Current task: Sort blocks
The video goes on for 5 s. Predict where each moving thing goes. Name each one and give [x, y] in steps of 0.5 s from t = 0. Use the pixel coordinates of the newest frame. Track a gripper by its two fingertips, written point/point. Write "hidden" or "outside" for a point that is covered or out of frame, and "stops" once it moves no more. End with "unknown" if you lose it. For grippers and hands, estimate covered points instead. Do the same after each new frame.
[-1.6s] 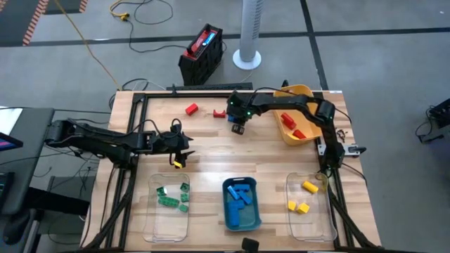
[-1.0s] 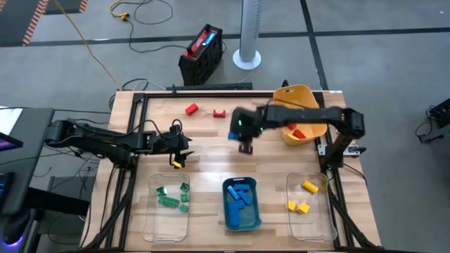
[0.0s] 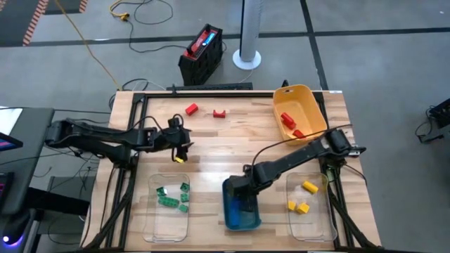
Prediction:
red arch block: [219, 114] [219, 114] [219, 114] hidden [219, 114] hidden [228, 117] [222, 127] [219, 131] stops
robot's left gripper: [192, 131]/[194, 142] [195, 120]/[198, 130] [206, 114]/[209, 123] [222, 112]/[223, 121] [218, 112]/[219, 120] [220, 117]/[220, 119] [230, 115]/[230, 116] [223, 131]/[222, 133] [219, 136]/[219, 137] stops
robot's right gripper: [242, 196]/[243, 189] [241, 191]/[243, 180] [244, 159]/[247, 148] [255, 150]/[258, 141] [256, 150]/[259, 141] [253, 147]/[257, 137] [250, 139]/[255, 131] [242, 130]/[249, 122] [229, 139]/[234, 130] [234, 139]/[240, 130] [235, 142]/[240, 133]

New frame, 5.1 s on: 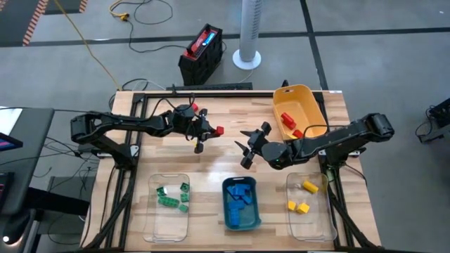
red arch block: [219, 131] [219, 131] [219, 131] [219, 131] [219, 131] [221, 132] [223, 143] [224, 146] [224, 146] [225, 143] [229, 142]
robot's left gripper: [220, 134]/[220, 136] [220, 134]/[220, 136] [220, 134]/[220, 136] [220, 134]/[220, 136] [220, 135]/[220, 137] [222, 135]/[222, 137] [225, 149]/[225, 150] [227, 150]/[226, 152] [227, 150]/[226, 152] [227, 139]/[226, 148] [221, 129]/[222, 140]
robot's right gripper: [235, 142]/[241, 133] [235, 142]/[241, 133] [236, 142]/[241, 133] [238, 144]/[243, 135] [237, 146]/[242, 137] [232, 148]/[236, 139] [222, 150]/[226, 138] [221, 152]/[225, 140] [222, 148]/[224, 142] [222, 147]/[224, 142] [225, 145]/[227, 140]

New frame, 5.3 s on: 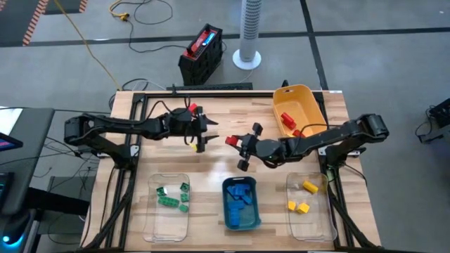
robot's left gripper: [218, 123]/[219, 134] [216, 119]/[217, 130] [207, 122]/[208, 133] [207, 122]/[208, 133] [206, 123]/[207, 133] [207, 121]/[208, 132] [197, 111]/[201, 121] [191, 107]/[197, 114] [192, 107]/[197, 115] [191, 105]/[196, 112] [193, 97]/[197, 106]
robot's right gripper: [230, 145]/[232, 139] [240, 139]/[243, 134] [257, 126]/[261, 123] [281, 118]/[286, 116] [282, 121]/[289, 118] [274, 122]/[283, 118] [258, 124]/[265, 119] [253, 117]/[259, 112] [253, 117]/[259, 112] [252, 119]/[258, 113] [249, 118]/[255, 112]

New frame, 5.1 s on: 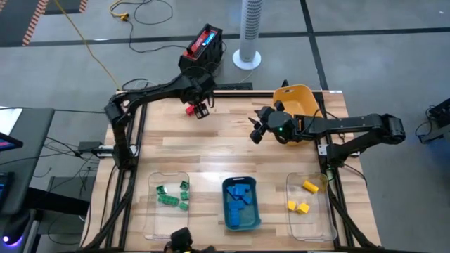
red rectangular block: [191, 110] [191, 110] [190, 110] [198, 122] [202, 128] [202, 128] [202, 128] [210, 128] [221, 128] [225, 136] [226, 142]
robot's left gripper: [195, 97]/[199, 106] [193, 109]/[195, 118] [191, 110]/[193, 119] [195, 118]/[197, 127] [206, 123]/[208, 133] [201, 123]/[203, 132] [202, 126]/[204, 134] [215, 117]/[216, 123] [226, 123]/[226, 130] [228, 133]/[227, 141] [229, 139]/[227, 147]
robot's right gripper: [249, 118]/[254, 112] [258, 118]/[264, 112] [258, 121]/[263, 115] [258, 121]/[263, 115] [258, 122]/[263, 116] [262, 126]/[267, 120] [262, 126]/[267, 120] [262, 126]/[267, 120] [246, 136]/[249, 128] [224, 145]/[228, 131] [220, 146]/[223, 131]

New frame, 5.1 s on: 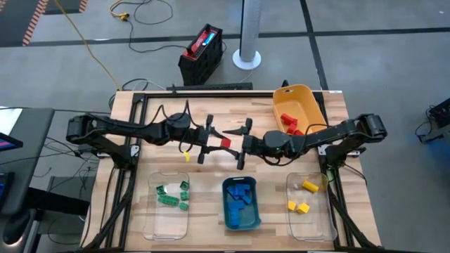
red rectangular block: [226, 143] [226, 142] [226, 140] hidden hidden hidden hidden [289, 102] stops
robot's left gripper: [229, 140]/[228, 148] [229, 140]/[228, 148] [229, 138]/[228, 145] [223, 122]/[225, 136] [221, 125]/[223, 138] [221, 125]/[223, 138] [221, 125]/[223, 138] [208, 122]/[210, 135] [186, 130]/[188, 144] [180, 130]/[184, 142] [178, 135]/[182, 147]
robot's right gripper: [220, 146]/[223, 132] [220, 147]/[223, 133] [221, 143]/[222, 138] [230, 132]/[232, 127] [275, 116]/[280, 113] [281, 119]/[286, 117] [280, 121]/[288, 118] [280, 118]/[289, 114] [280, 131]/[286, 123] [279, 138]/[282, 131] [277, 146]/[279, 138]

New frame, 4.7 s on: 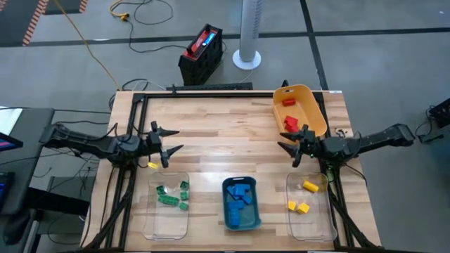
robot's left gripper: [180, 131]/[184, 144] [175, 133]/[181, 146] [168, 134]/[172, 145] [173, 141]/[175, 152] [175, 156]/[173, 168] stops
robot's right gripper: [277, 142]/[280, 134] [279, 147]/[281, 138] [285, 142]/[287, 135] [288, 145]/[288, 139] [285, 155]/[285, 149] stops

